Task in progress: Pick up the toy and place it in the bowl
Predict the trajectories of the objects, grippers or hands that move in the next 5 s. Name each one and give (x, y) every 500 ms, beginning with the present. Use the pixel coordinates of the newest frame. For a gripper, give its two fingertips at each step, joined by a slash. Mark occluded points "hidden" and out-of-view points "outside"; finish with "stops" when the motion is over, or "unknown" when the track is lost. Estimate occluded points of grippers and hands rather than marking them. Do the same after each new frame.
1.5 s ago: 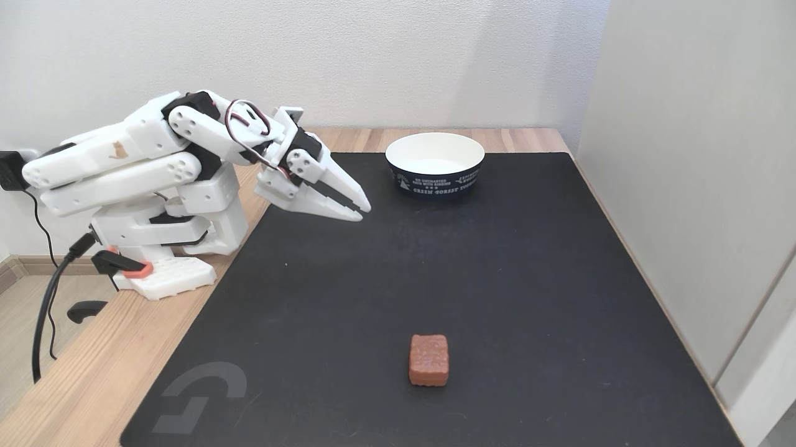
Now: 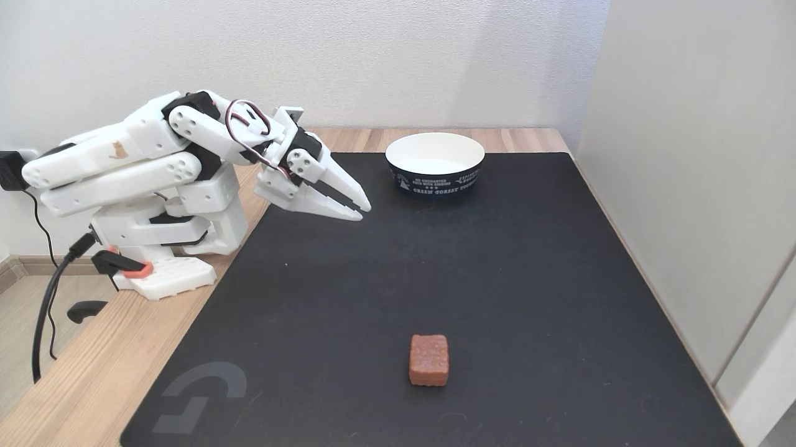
brown toy block: (429, 360) (429, 360) (429, 360) (429, 360) (429, 360) (429, 360) (429, 360) (447, 298) (466, 237) (484, 175) (446, 150)
gripper: (363, 217)/(364, 217) (365, 218)/(392, 184) (356, 215)/(387, 180) (361, 173)/(415, 143) (374, 283)/(439, 278) (387, 347)/(457, 346) (397, 365)/(463, 366) (397, 366)/(439, 366) (402, 363)/(410, 363) (468, 172)/(474, 168) (417, 124)/(421, 121)

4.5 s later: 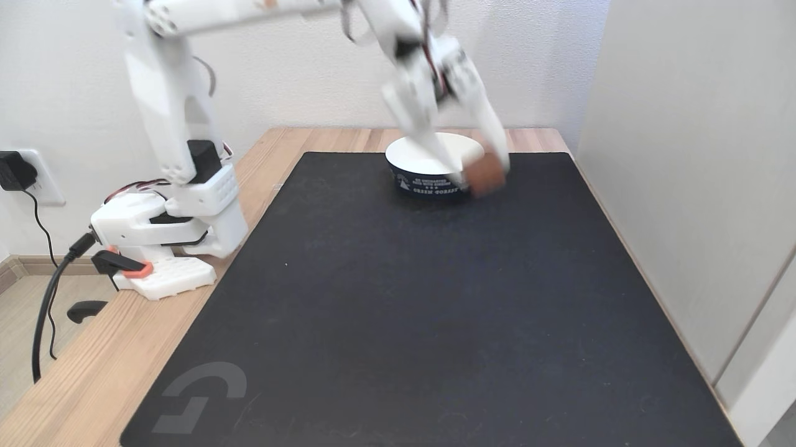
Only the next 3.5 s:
brown toy block: (484, 175) (446, 150) (418, 133) (428, 148) (437, 162) (444, 174) stops
gripper: (468, 172)/(474, 168) (417, 124)/(421, 121) (418, 137)/(421, 133) (421, 150)/(436, 133) (425, 105)/(431, 97) (395, 167)/(395, 167) (361, 228)/(361, 228) (361, 226)/(361, 226)

